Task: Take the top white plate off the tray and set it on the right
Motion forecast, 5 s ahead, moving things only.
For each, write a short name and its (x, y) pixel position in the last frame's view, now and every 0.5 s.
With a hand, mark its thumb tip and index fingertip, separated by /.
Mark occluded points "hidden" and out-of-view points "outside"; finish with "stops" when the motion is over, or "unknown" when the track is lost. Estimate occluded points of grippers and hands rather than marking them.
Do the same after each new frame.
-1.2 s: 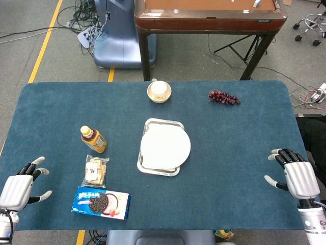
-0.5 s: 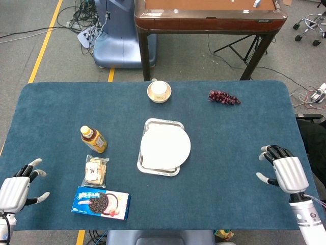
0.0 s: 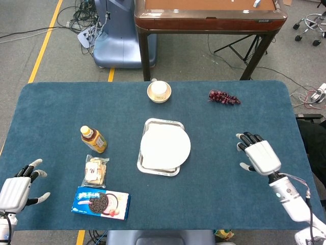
white round plate: (166, 146) (166, 146) (166, 146) (166, 146) (166, 146) (165, 146) (163, 145) (162, 143) stops
right robot hand: (240, 164)/(238, 149) (218, 160)/(211, 145) (203, 161)/(195, 145) (195, 159)/(186, 143) (190, 157)/(182, 141) (188, 156)/(181, 141) (185, 154)/(179, 141) (182, 152)/(178, 142) (180, 152)/(176, 143) (178, 153)/(174, 145) (177, 153)/(173, 146)

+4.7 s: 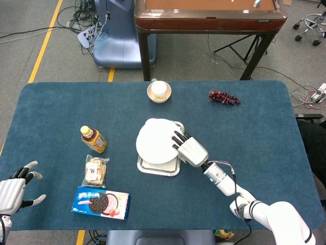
white round plate: (159, 141) (162, 140) (161, 138) (160, 136) (161, 135) (162, 134) (180, 128) (202, 127) (215, 131) (218, 135) (218, 136)
left robot hand: (45, 195)/(42, 178) (45, 195)/(42, 178) (45, 195)/(42, 178) (45, 195)/(42, 178) (46, 196)/(42, 178) (46, 196)/(42, 178) (47, 196)/(44, 179) (48, 197)/(45, 179) (48, 197)/(45, 179) (49, 197)/(46, 180) (52, 195)/(50, 178)
right robot hand: (177, 153)/(173, 146) (177, 153)/(173, 147) (174, 152)/(170, 146) (172, 150)/(167, 145) (171, 149)/(166, 144) (171, 147)/(166, 143) (190, 140)/(186, 136) (208, 138)/(204, 133) (216, 141)/(212, 136) (221, 149)/(215, 139) (239, 161)/(236, 143)

